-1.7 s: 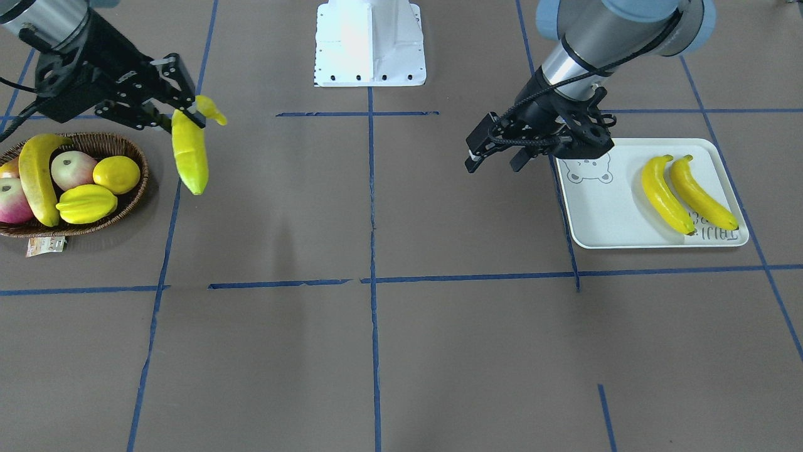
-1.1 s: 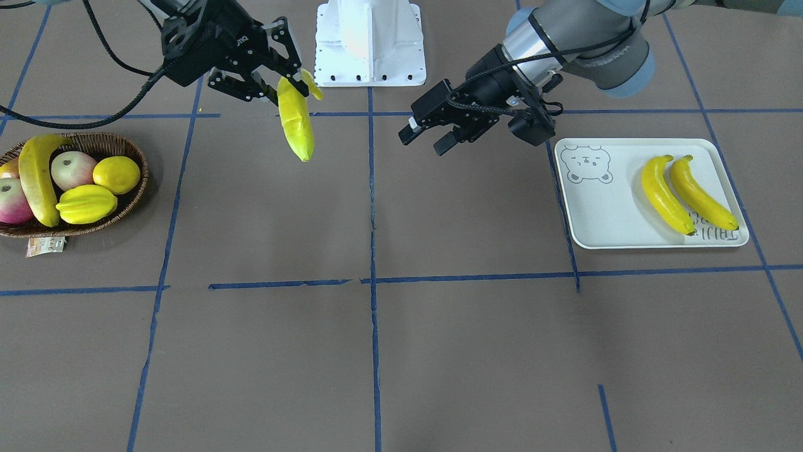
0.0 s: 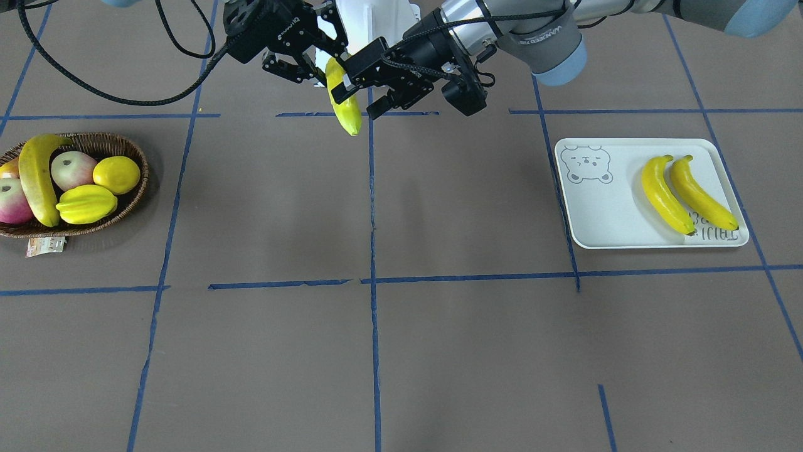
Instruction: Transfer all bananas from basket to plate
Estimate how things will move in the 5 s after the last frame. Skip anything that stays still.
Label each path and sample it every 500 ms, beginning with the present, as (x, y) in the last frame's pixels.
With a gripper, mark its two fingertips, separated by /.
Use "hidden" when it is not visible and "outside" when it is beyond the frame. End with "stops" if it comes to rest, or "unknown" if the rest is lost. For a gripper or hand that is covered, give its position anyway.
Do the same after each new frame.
greenish-yellow banana: (344, 98) (345, 97) (346, 96) (378, 118) (422, 148) (488, 166) (579, 173) (612, 183) (628, 195) (641, 204) (642, 204)
robot's left gripper: (368, 113)/(336, 97) (356, 104)/(327, 89) (346, 102)/(333, 96) (353, 111)/(340, 105) (400, 156)/(386, 155) (503, 181)/(488, 183) (592, 185)/(577, 190) (621, 191)/(606, 197) (644, 203)/(629, 209) (673, 203)/(636, 216) (671, 193)/(629, 204)
robot's right gripper: (353, 74)/(335, 87) (353, 72)/(336, 85) (353, 69)/(335, 84) (355, 50)/(321, 78) (313, 33)/(271, 66) (276, 50)/(234, 76) (257, 68)/(214, 89) (256, 71)/(213, 91) (257, 73)/(215, 93) (241, 82)/(198, 99) (168, 104)/(120, 116)

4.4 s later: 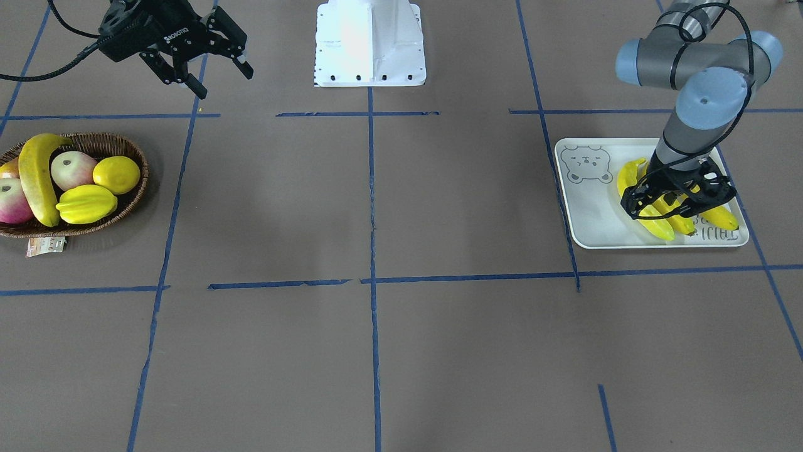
large yellow banana: (38, 177) (38, 177) (38, 177) (38, 177) (38, 179) (35, 179) (18, 179) (2, 178) (95, 198) (195, 210) (294, 190)
robot's left gripper: (662, 204)/(635, 214) (675, 196)/(633, 208) (640, 181)/(599, 193) (599, 173)/(559, 186) (593, 173)/(553, 185) (594, 173)/(554, 186) (593, 173)/(554, 186) (590, 172)/(551, 185) (572, 171)/(531, 182) (530, 165)/(488, 175) (483, 175)/(447, 178)
robot's right gripper: (250, 77)/(207, 96) (190, 100)/(144, 113) (97, 112)/(45, 121) (62, 140)/(15, 147) (51, 150)/(6, 155) (50, 155)/(17, 159) (35, 154)/(15, 157) outside (54, 169)/(34, 180) (207, 184)/(189, 195) (327, 165)/(309, 175)

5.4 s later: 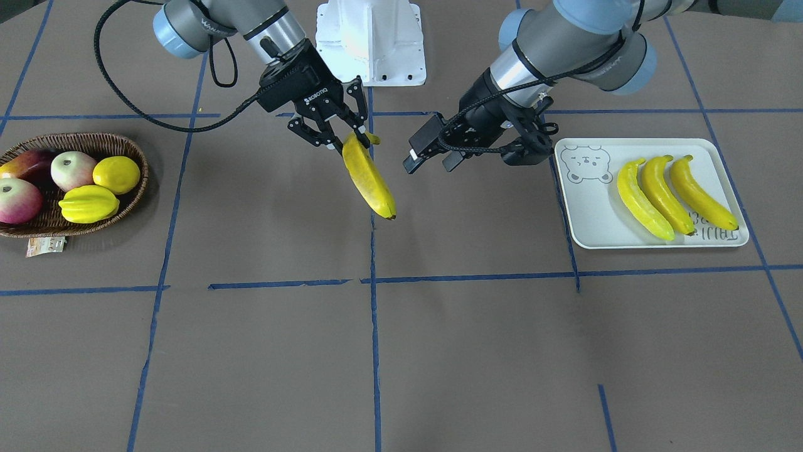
large yellow banana: (368, 176) (377, 168) (385, 161) (385, 158) (385, 155) (392, 159) (452, 170) (543, 186) (593, 187) (609, 189) (611, 197)
robot's left gripper: (445, 167)/(409, 168) (421, 176)/(383, 177) (408, 172)/(371, 173) (398, 166)/(366, 167) (386, 166)/(371, 166) (390, 169)/(376, 170) (437, 198)/(424, 200) (547, 213)/(535, 217) (604, 199)/(593, 204) (617, 203)/(605, 209) (637, 194)/(602, 206)
robot's right gripper: (367, 148)/(349, 158) (380, 137)/(361, 147) (382, 131)/(364, 142) (383, 130)/(365, 141) (387, 124)/(368, 135) (393, 94)/(351, 119) (367, 70)/(323, 96) (338, 70)/(292, 92) (333, 76)/(287, 97) (332, 79)/(285, 99) (298, 101)/(249, 116)

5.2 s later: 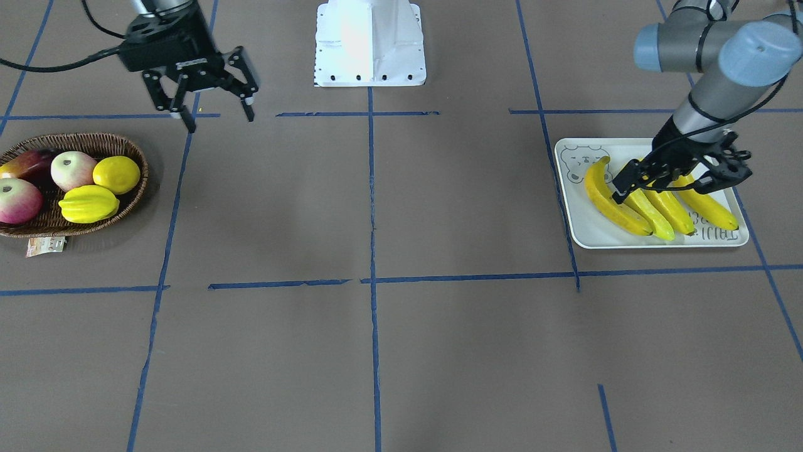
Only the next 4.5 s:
robot's left gripper: (655, 190)/(618, 199) (741, 180)/(698, 181) outside/(767, 157) outside/(784, 146) outside/(784, 140) outside/(796, 139) outside outside stops
robot's right gripper: (245, 122)/(191, 132) (78, 151)/(14, 165) outside outside outside outside outside outside outside outside

